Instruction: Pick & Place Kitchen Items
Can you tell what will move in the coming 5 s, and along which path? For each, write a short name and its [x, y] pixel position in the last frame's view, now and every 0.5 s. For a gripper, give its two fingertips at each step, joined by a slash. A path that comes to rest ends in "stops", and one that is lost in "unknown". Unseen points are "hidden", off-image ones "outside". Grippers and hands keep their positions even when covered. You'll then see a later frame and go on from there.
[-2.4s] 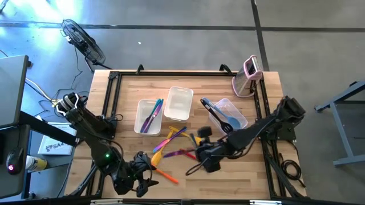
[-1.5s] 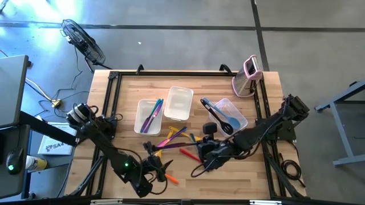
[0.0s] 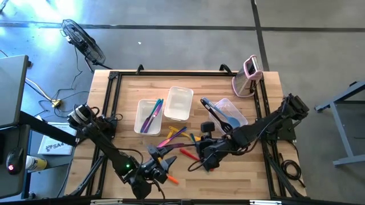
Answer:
iridescent table knife: [183, 145] [185, 150] [188, 150] [188, 145] [188, 146] [187, 145] [186, 144] [186, 144] [185, 143] [185, 136] [181, 127]
robot's left gripper: [174, 148]/[177, 156] [174, 143]/[176, 149] [173, 142]/[175, 147] [176, 134]/[178, 139] [178, 134]/[179, 139] [180, 136]/[181, 139] [182, 136]/[182, 138] [183, 136]/[183, 137] [183, 136]/[183, 136] [182, 135]/[182, 135] [174, 125]/[174, 125]
robot's right gripper: [196, 145]/[196, 144] [194, 151]/[194, 150] [195, 151]/[195, 149] [194, 148]/[194, 147] [194, 148]/[194, 147] [193, 148]/[193, 146] [193, 146]/[193, 145] [192, 147]/[192, 144] [190, 147]/[189, 143] [194, 144]/[194, 140] [205, 145]/[205, 141]

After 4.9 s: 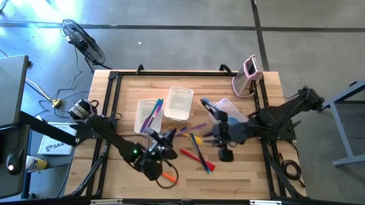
iridescent table knife: [185, 130] [164, 114] [143, 99] [144, 103] [147, 105] [153, 105] [156, 106] [157, 110] [158, 113] [159, 117] [158, 119]
robot's left gripper: [176, 128]/[176, 128] [163, 114]/[163, 114] [142, 105]/[142, 105] [144, 110]/[144, 110] [150, 114]/[150, 114] [156, 111]/[156, 111] [156, 113]/[156, 113] [157, 115]/[157, 116] [158, 120]/[158, 120] stops
robot's right gripper: [203, 142]/[203, 138] [213, 160]/[212, 156] [217, 164]/[216, 160] [215, 163]/[214, 159] [211, 158]/[211, 154] stops

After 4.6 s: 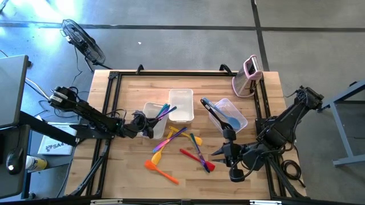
iridescent table knife: [160, 117] [158, 119] [156, 124] [154, 127] stops
white plastic container: [155, 120] [155, 121] [152, 123] [149, 123] [146, 122] stops
iridescent table knife: [155, 118] [155, 119] [153, 121] [151, 122] [148, 120] stops
iridescent table knife: [157, 120] [157, 120] [155, 122] [152, 123] [150, 121] stops
robot's left gripper: [158, 121]/[159, 122] [158, 121]/[159, 122] [155, 115]/[159, 119] [150, 108]/[155, 111] [146, 104]/[149, 105] [144, 97]/[144, 97] [159, 134]/[159, 134] [161, 138]/[161, 141] [168, 166]/[164, 176] [162, 172]/[159, 180] [156, 168]/[153, 176]

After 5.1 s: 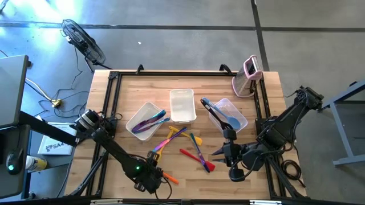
orange silicone spatula: [161, 172] [161, 172] [161, 172] [162, 172] [162, 171] [164, 170] [166, 166] [167, 171] [169, 175] [170, 180] [182, 172]
robot's left gripper: [155, 167]/[151, 175] [149, 162]/[147, 170] [149, 160]/[147, 168] [150, 160]/[148, 168] [151, 161]/[149, 166] [150, 162]/[149, 166] [149, 165]/[148, 165] [147, 166]/[147, 166] [143, 170]/[143, 170] [152, 181]/[152, 181] [170, 162]/[170, 162]
robot's right gripper: [213, 160]/[212, 156] [213, 160]/[212, 156] [213, 160]/[212, 156] [213, 160]/[212, 156] [213, 160]/[212, 156] [213, 160]/[212, 156] [213, 160]/[212, 156] [213, 160]/[212, 156] [213, 160]/[212, 156] [213, 160]/[212, 156] [211, 168]/[210, 164]

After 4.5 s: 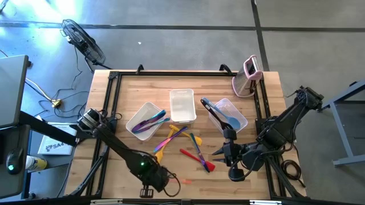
orange silicone spatula: [170, 180] [182, 172] [194, 164] [199, 164] [202, 166] [204, 168] [207, 169] [208, 154] [210, 139] [191, 115] [180, 104]
robot's left gripper: [152, 181]/[152, 181] [170, 162]/[170, 162] [186, 162]/[186, 162] [190, 159]/[190, 159] [191, 160]/[191, 160] [195, 162]/[195, 162] [197, 162]/[197, 163] [197, 158]/[198, 167] [181, 157]/[182, 169] [164, 167]/[165, 178] [158, 173]/[159, 185]
robot's right gripper: [213, 160]/[212, 156] [211, 168]/[210, 164] [205, 160]/[205, 156] [202, 169]/[201, 165] [204, 164]/[203, 160] [200, 171]/[199, 167] [199, 170]/[199, 168] [200, 167]/[200, 166] [205, 134]/[205, 132] [180, 118]/[180, 118] [175, 107]/[175, 107]

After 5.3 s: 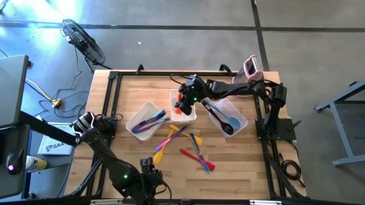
robot's left gripper: [158, 173]/[159, 184] [158, 173]/[159, 184] [158, 172]/[159, 183] [156, 172]/[158, 183] [156, 172]/[158, 182] [156, 172]/[158, 183] [157, 170]/[161, 180] [162, 160]/[168, 168] [174, 154]/[173, 164] [194, 147]/[188, 155] [197, 147]/[190, 153]
robot's right gripper: [175, 106]/[176, 104] [176, 105]/[178, 103] [176, 102]/[178, 100] [181, 108]/[182, 104] [202, 153]/[200, 149] [228, 187]/[224, 183] [230, 176]/[229, 171] [229, 165]/[229, 160] [233, 169]/[233, 165] [230, 172]/[230, 167] [227, 177]/[227, 173]

